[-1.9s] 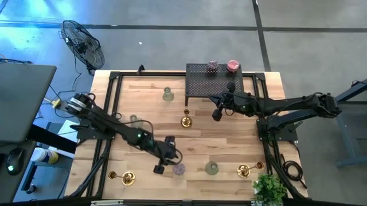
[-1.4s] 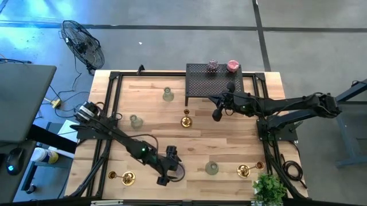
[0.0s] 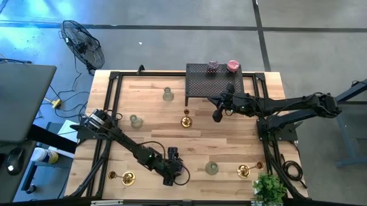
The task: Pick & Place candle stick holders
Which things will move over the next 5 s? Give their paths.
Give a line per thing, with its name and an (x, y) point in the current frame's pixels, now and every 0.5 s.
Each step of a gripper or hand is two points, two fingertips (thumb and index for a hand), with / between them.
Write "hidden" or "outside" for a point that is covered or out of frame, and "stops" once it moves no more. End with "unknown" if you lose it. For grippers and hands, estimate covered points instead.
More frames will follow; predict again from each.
purple glass candle holder: (179, 168) (178, 167) (177, 130) (183, 108) (190, 85) (196, 67) stops
human hand: outside outside outside outside outside (177, 191)/(175, 183) (177, 189)/(176, 182) (178, 188)/(176, 181) (176, 190)/(173, 183) (174, 194)/(171, 187) (174, 196)/(171, 189)
robot's left gripper: (182, 162)/(181, 174) (182, 159)/(181, 172) (180, 121)/(182, 134) (187, 80)/(191, 90) (191, 63)/(197, 71) (193, 63)/(199, 70) (194, 63)/(199, 71) (194, 62)/(200, 71) (193, 58)/(199, 67) (189, 68)/(190, 71) (189, 69)/(190, 69)

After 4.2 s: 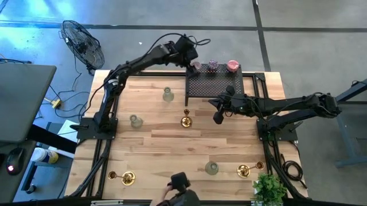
robot's left gripper: (191, 61)/(195, 69) (189, 68)/(189, 68) (188, 68)/(188, 68) (181, 72)/(181, 72) (163, 88)/(163, 88) (152, 99)/(152, 99) (151, 102)/(151, 102) stops
robot's right gripper: (208, 101)/(208, 101) (208, 102)/(208, 102) (208, 102)/(208, 102) (208, 108)/(208, 108) (204, 116)/(204, 116) (198, 128)/(198, 128) (207, 143)/(207, 143) (211, 169)/(213, 161) (213, 173)/(216, 159) (213, 170)/(214, 162) (206, 168)/(207, 161)

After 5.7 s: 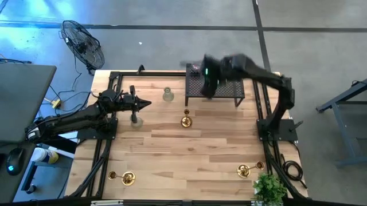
robot's left gripper: (151, 103)/(151, 103) (151, 103)/(151, 103) (151, 103)/(151, 103) (151, 103)/(151, 103) (151, 103)/(151, 103) (151, 103)/(151, 103) (151, 103)/(151, 103) (151, 103)/(151, 103) (142, 105)/(142, 105) (138, 118)/(139, 120) (133, 112)/(138, 121)
robot's right gripper: (208, 85)/(212, 79) (210, 78)/(214, 74) (211, 74)/(215, 70) (211, 74)/(215, 70) (212, 73)/(217, 68) (212, 71)/(218, 64) (213, 71)/(217, 66) (201, 96)/(202, 95) (201, 102)/(201, 102) stops

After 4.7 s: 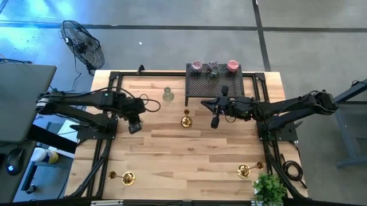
green glass candlestick holder: (136, 121) (136, 121) (136, 121) (136, 120) (141, 123) (169, 142) (182, 143) stops
robot's left gripper: (138, 117)/(140, 122) (131, 110)/(136, 119) (129, 113)/(135, 122) (132, 114)/(136, 121) (140, 120)/(142, 125) (175, 140)/(175, 146) (185, 135)/(184, 142) (183, 135)/(180, 146) (167, 143)/(166, 147) (163, 119)/(163, 119) (162, 114)/(162, 114)
robot's right gripper: (201, 102)/(201, 102) (201, 103)/(201, 103) (201, 103)/(201, 103) (201, 103)/(201, 103) (201, 103)/(201, 103) (201, 103)/(201, 103) (201, 104)/(201, 104) (201, 104)/(201, 104) (204, 119)/(204, 119) (202, 143)/(204, 139) (194, 149)/(198, 138)

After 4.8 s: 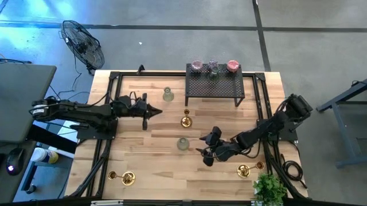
green glass candlestick holder: (183, 144) (183, 144) (183, 144) (184, 146) (203, 138) (226, 108) (233, 83) (232, 76) stops
robot's right gripper: (196, 149)/(199, 140) (187, 148)/(191, 137) (178, 147)/(180, 136) (177, 146)/(177, 140) (191, 147)/(192, 141) (223, 105)/(225, 100) (227, 79)/(231, 76) (226, 71)/(230, 69) (228, 69)/(232, 67) stops

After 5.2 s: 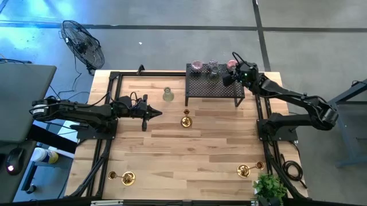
robot's left gripper: (162, 113)/(162, 113) (162, 113)/(162, 113) (162, 113)/(162, 113) (162, 113)/(162, 113) (162, 113)/(162, 113) (162, 113)/(162, 114) (159, 103)/(159, 103) (163, 97)/(168, 104) (164, 88)/(172, 94) (169, 85)/(176, 91) (170, 84)/(174, 87)
robot's right gripper: (227, 69)/(234, 67) (229, 70)/(235, 68) (232, 70)/(239, 68) (231, 71)/(238, 68) (230, 71)/(237, 68) (233, 73)/(240, 70) (230, 91)/(230, 91) (226, 97)/(226, 96) stops

